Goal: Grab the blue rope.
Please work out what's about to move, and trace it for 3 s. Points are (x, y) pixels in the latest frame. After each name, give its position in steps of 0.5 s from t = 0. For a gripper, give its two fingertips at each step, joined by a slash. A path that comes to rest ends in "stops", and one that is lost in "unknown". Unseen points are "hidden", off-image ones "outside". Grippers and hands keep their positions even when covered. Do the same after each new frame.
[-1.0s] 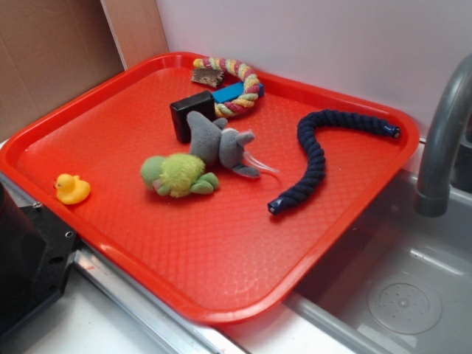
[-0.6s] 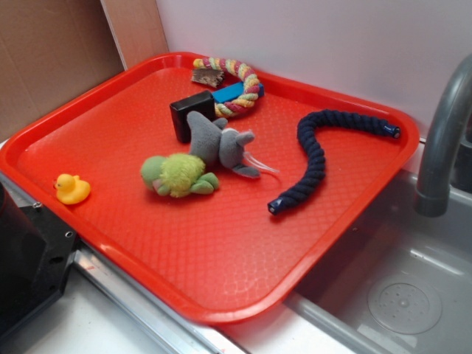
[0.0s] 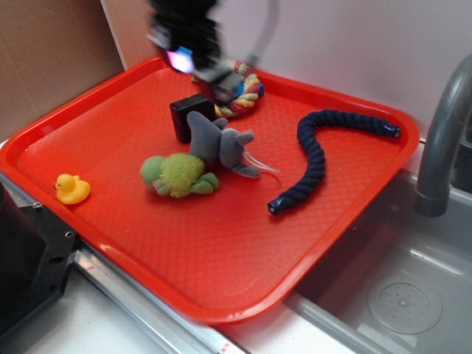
dark blue rope: (316, 146) (316, 146) (316, 147) (295, 150) (274, 153) (149, 70) (65, 43)
gray plush mouse: (219, 145) (219, 145) (219, 145) (219, 145) (218, 145) (148, 132) (130, 130)
green plush turtle: (178, 176) (178, 176) (178, 176) (178, 176) (178, 176) (159, 169) (160, 167)
robot's right gripper: (181, 67)/(214, 92) (277, 88)/(318, 105) (285, 102)/(326, 121) (306, 121)/(335, 139) (260, 118)/(275, 127) (118, 28)/(137, 31) outside

